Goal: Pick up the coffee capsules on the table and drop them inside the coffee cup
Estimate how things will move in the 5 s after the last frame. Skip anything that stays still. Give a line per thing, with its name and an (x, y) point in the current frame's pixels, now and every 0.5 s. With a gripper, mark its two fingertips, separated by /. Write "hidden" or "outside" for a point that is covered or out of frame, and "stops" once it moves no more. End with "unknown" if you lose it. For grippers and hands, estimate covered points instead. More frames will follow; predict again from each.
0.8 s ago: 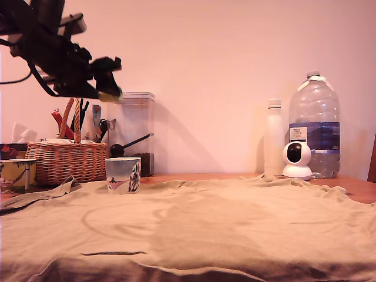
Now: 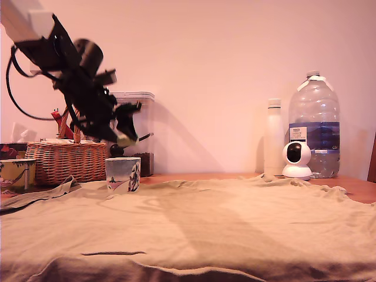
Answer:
pale green coffee capsule: (126, 140) (121, 145) (119, 146) hidden hidden hidden hidden hidden hidden hidden hidden
gripper: (120, 143)/(135, 140) (114, 147)/(128, 144) (112, 148)/(126, 145) (107, 150)/(130, 146) (112, 151)/(127, 148) (116, 117)/(116, 117) (99, 56)/(100, 56) (89, 9)/(89, 9) (79, 29)/(79, 29) (62, 59)/(62, 59) (12, 81)/(12, 81)

